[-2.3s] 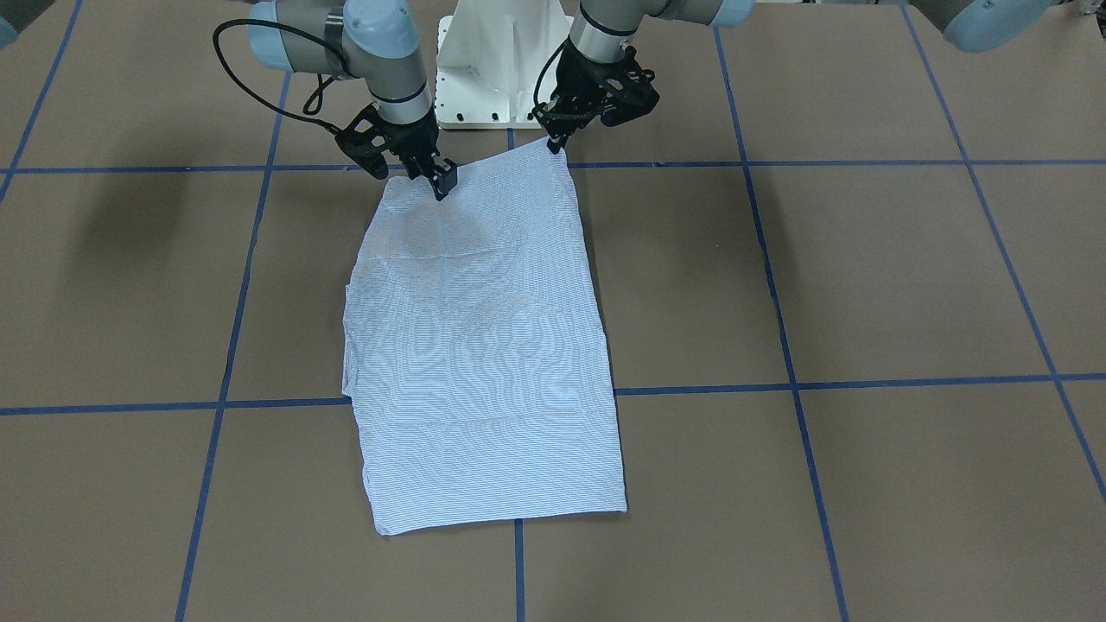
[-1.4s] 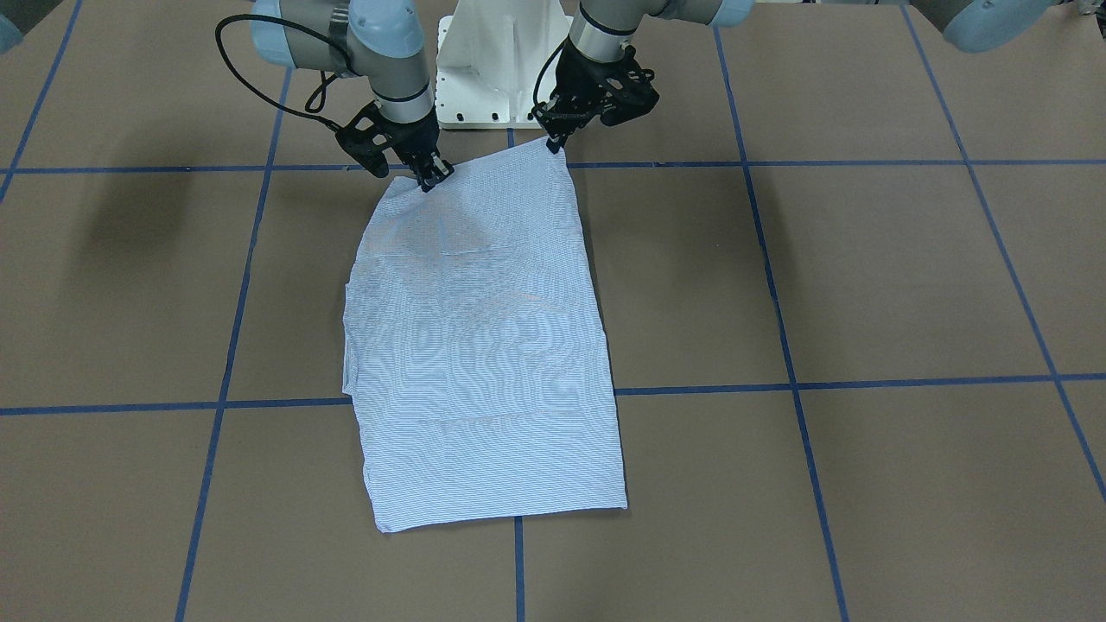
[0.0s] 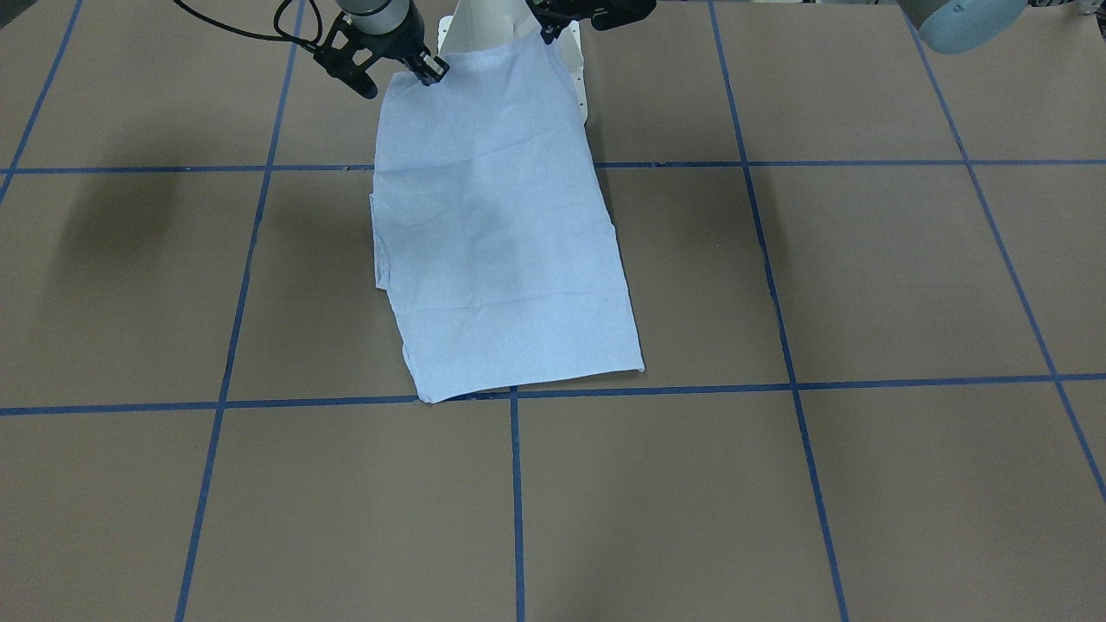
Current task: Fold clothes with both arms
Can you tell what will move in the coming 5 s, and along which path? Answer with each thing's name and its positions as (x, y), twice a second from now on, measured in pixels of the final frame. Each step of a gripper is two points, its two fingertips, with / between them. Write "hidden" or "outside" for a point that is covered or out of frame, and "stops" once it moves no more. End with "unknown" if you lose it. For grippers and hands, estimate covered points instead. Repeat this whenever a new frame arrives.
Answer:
light blue striped shirt: (499, 228) (503, 218) (507, 208) (511, 198) (517, 213) (524, 232) (531, 251) (528, 258) stops
robot's left gripper: (549, 27)/(548, 27) outside (569, 12)/(568, 13) (590, 52)/(589, 52) (616, 96)/(615, 96) (618, 136)/(617, 137) (630, 196)/(629, 196) (640, 235)/(640, 236) (652, 241)/(631, 262) (690, 240)/(654, 277) (758, 253)/(708, 278)
robot's right gripper: (429, 72)/(427, 71) (419, 38)/(417, 36) (422, 47)/(420, 45) (431, 97)/(429, 96) (448, 172)/(446, 171) (481, 225)/(479, 223) (485, 259)/(483, 258) (480, 279)/(478, 277) (498, 302)/(469, 283) (502, 318)/(449, 290) (405, 347)/(337, 328)

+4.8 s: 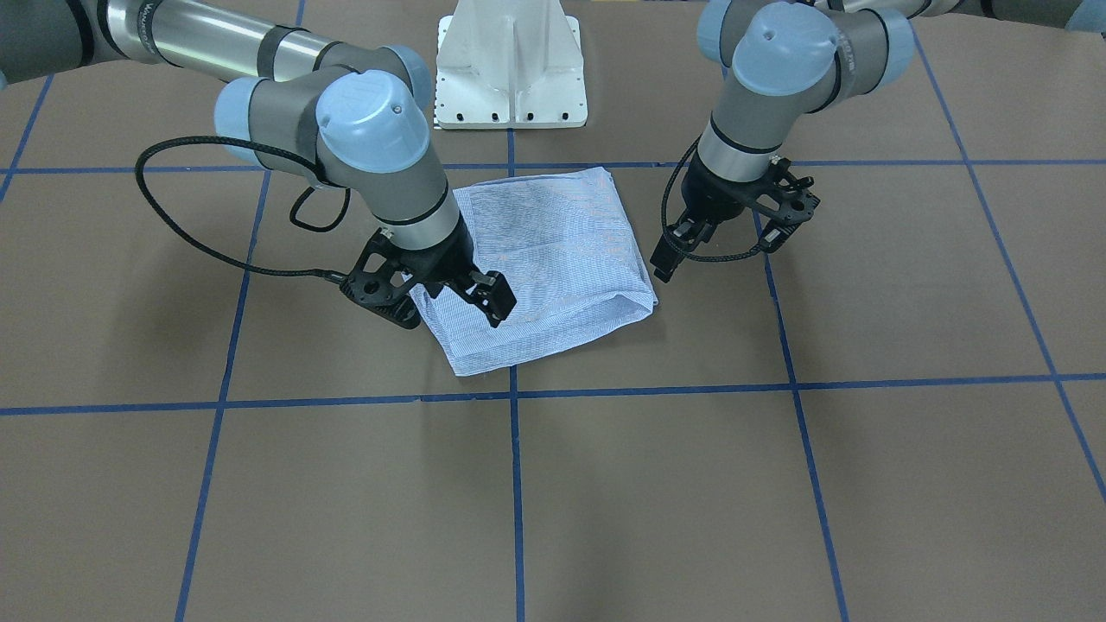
robot's left gripper: (727, 249)/(683, 280) (874, 264)/(812, 279) (1063, 270)/(982, 272) outside outside outside outside outside stops
robot's right gripper: (450, 336)/(387, 314) (269, 370)/(186, 362) (62, 370)/outside outside outside outside outside outside outside stops

